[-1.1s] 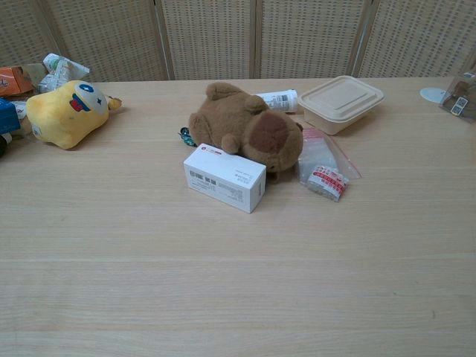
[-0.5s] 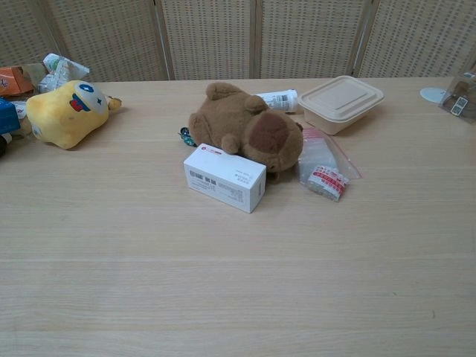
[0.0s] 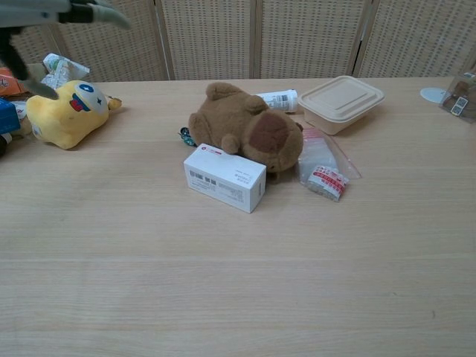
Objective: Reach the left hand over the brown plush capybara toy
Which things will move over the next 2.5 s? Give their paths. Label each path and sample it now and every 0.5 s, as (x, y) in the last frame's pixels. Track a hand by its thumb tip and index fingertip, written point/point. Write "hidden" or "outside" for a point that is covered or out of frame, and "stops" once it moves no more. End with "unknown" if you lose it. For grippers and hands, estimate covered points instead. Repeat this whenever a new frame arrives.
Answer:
brown plush capybara: (246, 129) (247, 129) (254, 131) (266, 124) (287, 74) (305, 2)
five-fingered robot hand: (57, 97)/(129, 28) (165, 119)/(224, 68) (211, 139)/(260, 93) (230, 133)/(264, 92) (244, 103)/(280, 54) outside

